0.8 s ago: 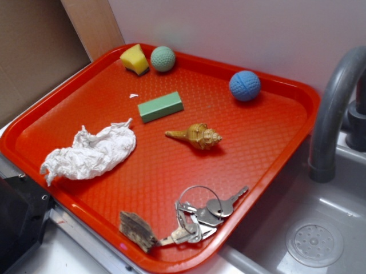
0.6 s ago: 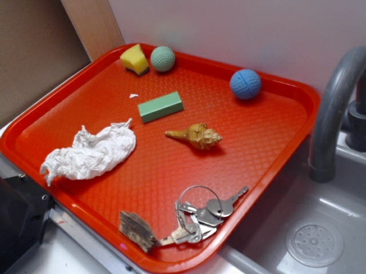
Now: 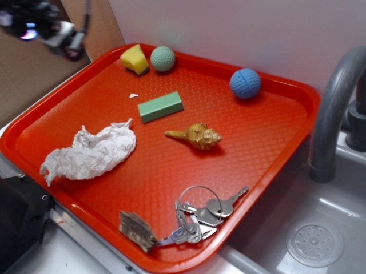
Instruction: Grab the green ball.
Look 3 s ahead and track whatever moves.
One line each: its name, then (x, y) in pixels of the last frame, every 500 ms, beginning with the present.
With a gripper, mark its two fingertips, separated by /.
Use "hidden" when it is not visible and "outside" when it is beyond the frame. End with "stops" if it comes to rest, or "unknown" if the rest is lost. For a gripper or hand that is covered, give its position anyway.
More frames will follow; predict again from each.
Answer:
yellow sponge: (135, 60) (135, 60) (135, 61) (136, 61) (137, 62) (135, 64) (130, 68)
robot's right gripper: (44, 35)/(81, 51) (132, 46)/(161, 63) (149, 51)/(175, 66) (153, 55)/(178, 70) (158, 60)/(176, 73) (159, 64)/(173, 73) (134, 46)/(148, 52)

